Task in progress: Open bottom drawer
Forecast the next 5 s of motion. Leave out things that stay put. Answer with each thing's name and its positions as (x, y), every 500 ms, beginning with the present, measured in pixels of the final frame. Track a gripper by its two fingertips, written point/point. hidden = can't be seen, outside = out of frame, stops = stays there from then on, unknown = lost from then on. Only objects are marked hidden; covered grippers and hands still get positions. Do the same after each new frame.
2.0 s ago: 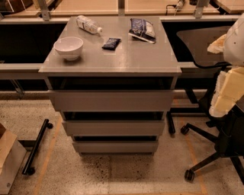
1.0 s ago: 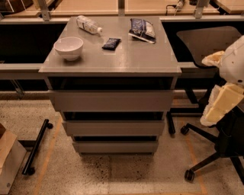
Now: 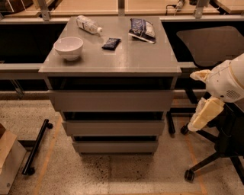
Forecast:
white gripper with cream fingers: (191, 76)/(190, 129) (178, 86)/(177, 135) (164, 98)/(162, 143) (154, 111)/(151, 152) (144, 123)/(139, 160) (144, 126)/(138, 161) (141, 131)/(134, 165) (139, 136)/(132, 168) (139, 141)/(132, 170) (138, 140)/(131, 168) (138, 138)/(131, 163)

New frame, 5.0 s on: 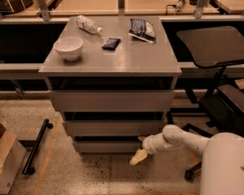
grey drawer: (116, 143) (116, 143) (116, 143) (116, 143) (116, 143) (116, 143) (116, 143) (115, 144) (115, 147) (115, 151) (115, 153)
white gripper with cream fingers: (138, 138)/(131, 163) (138, 139)/(130, 164) (138, 139)/(131, 163) (140, 139)/(132, 162) (141, 139)/(133, 160) (141, 138)/(132, 158) (141, 137)/(131, 157) (139, 139)/(131, 154) (134, 145)/(131, 151) (132, 152)/(131, 156) (132, 154)/(130, 159)

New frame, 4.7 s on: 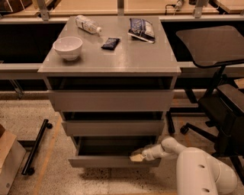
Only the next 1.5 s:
grey drawer: (115, 152) (115, 153) (115, 154) (115, 158)
white gripper with cream fingers: (132, 154)/(130, 158) (131, 155)/(130, 159) (133, 155)/(128, 164) (138, 161)/(129, 172)

